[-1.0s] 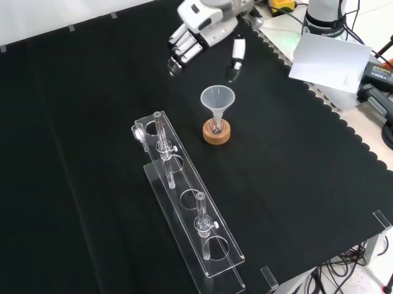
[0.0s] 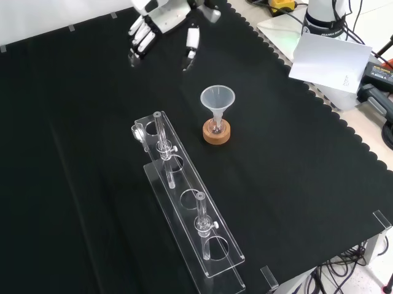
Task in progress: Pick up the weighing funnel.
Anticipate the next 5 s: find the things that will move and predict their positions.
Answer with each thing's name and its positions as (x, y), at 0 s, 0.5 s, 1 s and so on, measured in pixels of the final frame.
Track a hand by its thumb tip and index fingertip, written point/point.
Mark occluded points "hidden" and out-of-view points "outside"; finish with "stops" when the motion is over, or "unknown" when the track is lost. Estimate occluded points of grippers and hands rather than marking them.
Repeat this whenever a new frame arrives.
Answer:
white five-fingered robot hand: (184, 70)/(134, 66) (168, 95)/(122, 96) (160, 115)/(119, 114) (160, 122)/(121, 124) (158, 127)/(120, 129) (155, 130)/(119, 132) (153, 132)/(119, 134) (153, 133)/(121, 135) (152, 134)/(122, 137) (151, 133)/(124, 137) (150, 133)/(129, 137)

